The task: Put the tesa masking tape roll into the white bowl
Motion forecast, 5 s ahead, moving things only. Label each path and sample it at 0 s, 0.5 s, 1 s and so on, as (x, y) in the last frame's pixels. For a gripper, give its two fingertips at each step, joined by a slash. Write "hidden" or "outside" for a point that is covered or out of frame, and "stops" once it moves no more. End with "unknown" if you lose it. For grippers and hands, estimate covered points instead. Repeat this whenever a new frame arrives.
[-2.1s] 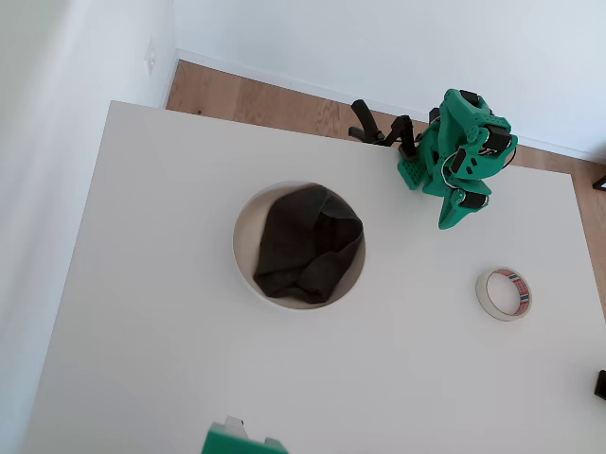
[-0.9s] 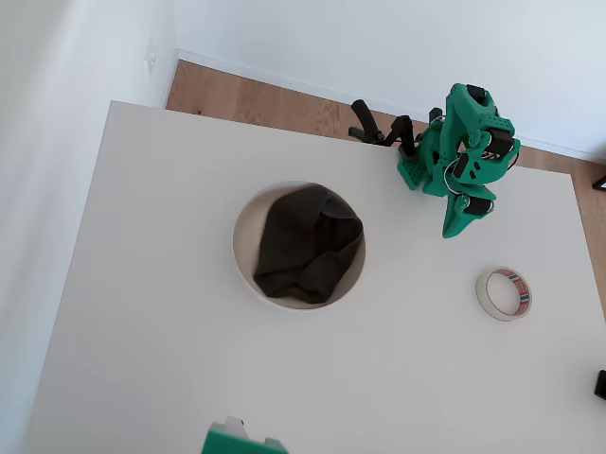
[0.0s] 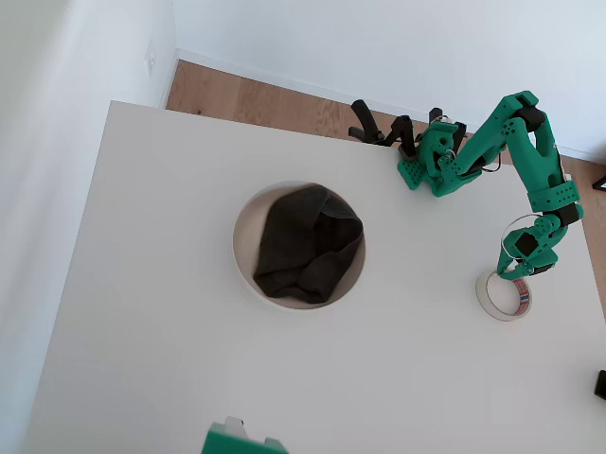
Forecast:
tesa masking tape roll: (504, 294) (504, 294) (504, 294) (504, 294) (504, 294) (503, 292) (507, 285) (524, 272) (479, 225) (327, 216) (300, 258)
gripper: (499, 277)/(500, 279) (501, 273)/(509, 288) (498, 273)/(505, 286) (493, 268)/(500, 282) (488, 266)/(493, 279) (486, 263)/(489, 274) (489, 261)/(491, 264) (513, 258)/(514, 261) (469, 221)/(470, 222) (324, 217)/(322, 217) (316, 259)/(314, 260)

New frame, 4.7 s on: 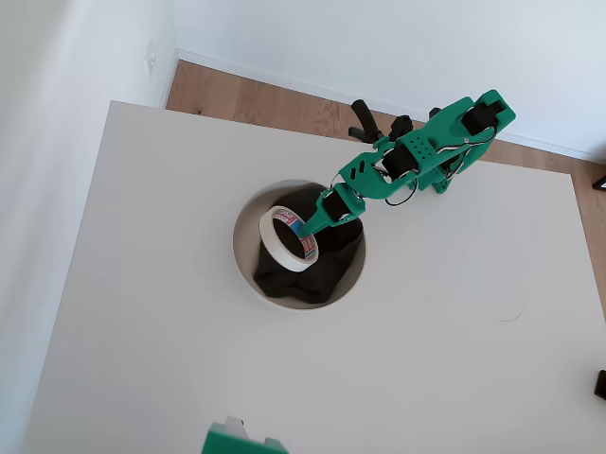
tesa masking tape roll: (289, 238) (307, 271) (275, 242) (268, 245) (262, 248) stops
gripper: (301, 237)/(299, 237) (319, 262)/(317, 264) (290, 239)/(287, 240) (283, 238)/(280, 238) (281, 236)/(274, 237) (280, 230)/(273, 230) (286, 225)/(285, 225) (345, 245)/(345, 245) (478, 235)/(478, 235) (476, 221)/(476, 221) (449, 231)/(449, 231)

